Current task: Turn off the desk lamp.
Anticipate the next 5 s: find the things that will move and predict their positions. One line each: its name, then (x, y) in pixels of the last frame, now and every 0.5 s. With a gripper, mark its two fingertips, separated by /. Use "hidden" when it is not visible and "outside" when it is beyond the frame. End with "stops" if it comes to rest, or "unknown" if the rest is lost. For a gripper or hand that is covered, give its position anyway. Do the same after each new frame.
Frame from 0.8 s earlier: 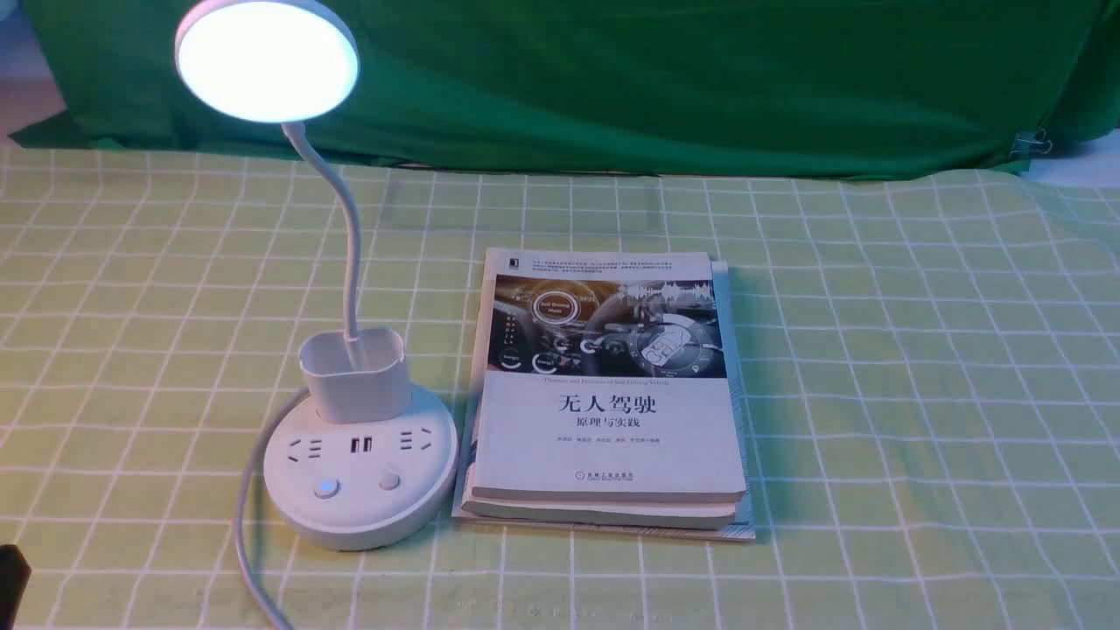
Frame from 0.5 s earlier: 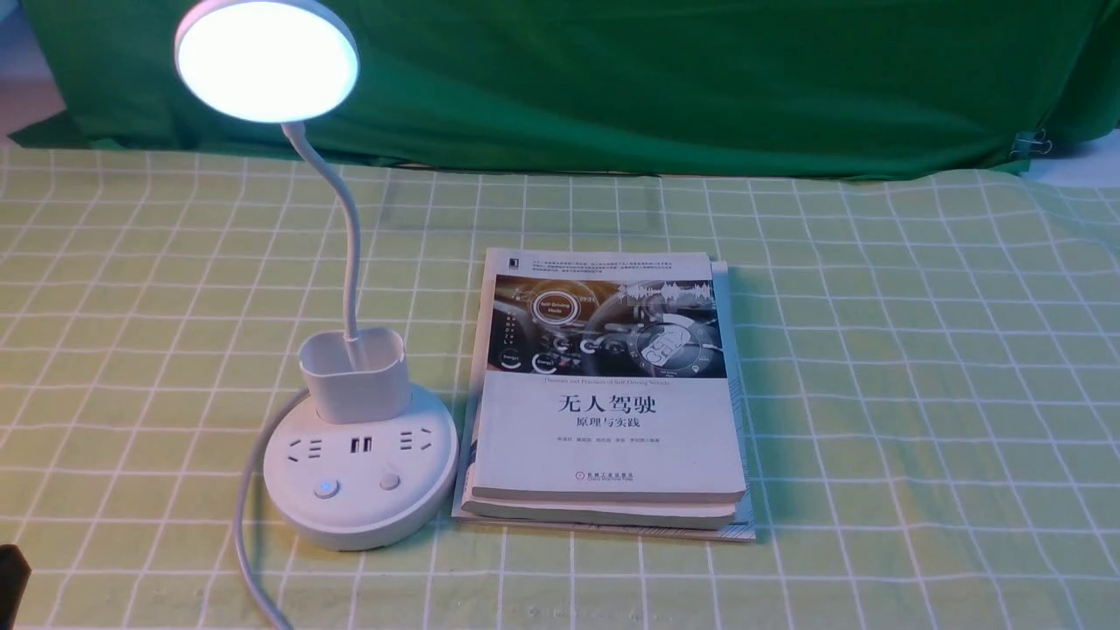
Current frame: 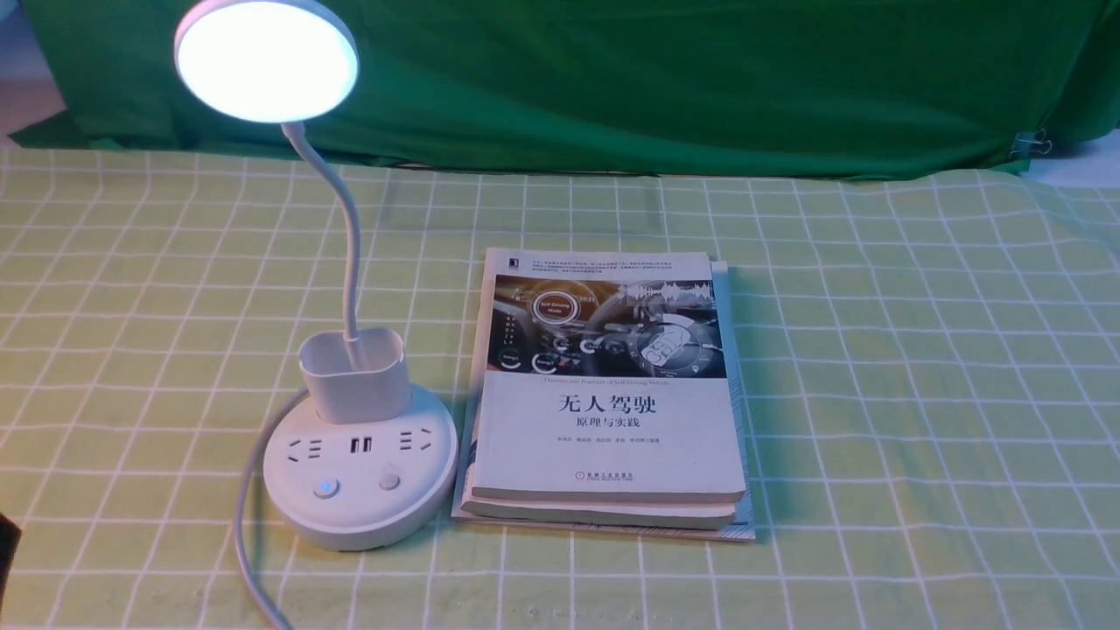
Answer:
robot's left gripper: outside outside (184, 511)/(184, 511) (367, 488)/(367, 488) (395, 481)/(395, 481) (394, 484)/(394, 484) (391, 468)/(391, 468) (391, 472)/(392, 472) (372, 469)/(372, 470) (256, 447)/(256, 447) (201, 475)/(201, 475)

